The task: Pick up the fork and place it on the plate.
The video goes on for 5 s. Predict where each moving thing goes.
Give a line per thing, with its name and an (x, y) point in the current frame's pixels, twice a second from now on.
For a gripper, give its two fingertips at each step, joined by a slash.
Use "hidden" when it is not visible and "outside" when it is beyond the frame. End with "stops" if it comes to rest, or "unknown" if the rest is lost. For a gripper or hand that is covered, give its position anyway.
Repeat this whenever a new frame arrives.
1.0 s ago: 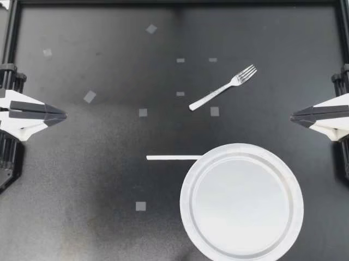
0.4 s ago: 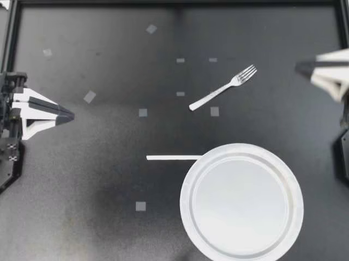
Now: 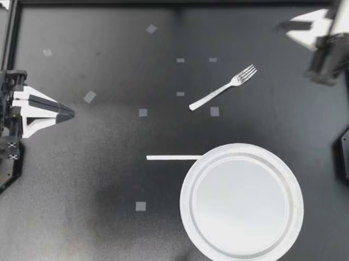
silver fork: (225, 88) (225, 88) (225, 88) (225, 88) (225, 88) (225, 88) (225, 89) (211, 81) (177, 35) (125, 55) (102, 69)
robot's left gripper: (70, 114)/(70, 114) (71, 113)/(71, 113) (72, 114)/(72, 114) (72, 116)/(72, 116) (72, 115)/(72, 115) (72, 115)/(72, 115) (71, 116)/(71, 116) (71, 111)/(71, 111) (67, 92)/(67, 92) (69, 96)/(58, 92) (75, 110)/(62, 101)
robot's right gripper: (281, 27)/(282, 27) (233, 89)/(234, 59) (234, 99)/(229, 75) (233, 90)/(226, 67) (232, 94)/(225, 71) (231, 94)/(225, 75) (229, 91)/(227, 83) (216, 81)/(215, 79) (184, 33)/(182, 30) (134, 62)/(132, 60) (107, 67)/(105, 66)

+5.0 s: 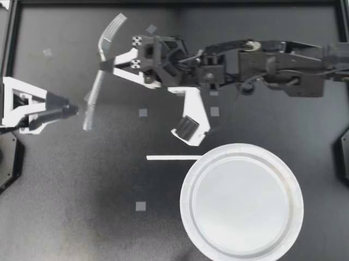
silver fork: (102, 69) (83, 60) (82, 60) (81, 62) (81, 67) (80, 73) (93, 97) (131, 145) (153, 178) (157, 184) (157, 185)
robot's left gripper: (75, 110)/(62, 101) (72, 117)/(60, 109) (73, 117)/(64, 111) (70, 113)/(68, 111) (69, 112)/(67, 111) (67, 117)/(65, 116) (60, 133)/(60, 138) (90, 150)/(90, 155) (114, 177)/(113, 182) (122, 180)/(121, 185) (119, 181)/(118, 186)
robot's right gripper: (107, 67)/(105, 66) (89, 58)/(88, 56) (88, 58)/(86, 57) (87, 59)/(86, 58) (94, 68)/(76, 52) (97, 65)/(90, 37) (154, 49)/(165, 1) (198, 50)/(216, 11) (201, 51)/(220, 13) (204, 57)/(222, 20) (204, 57)/(222, 20)

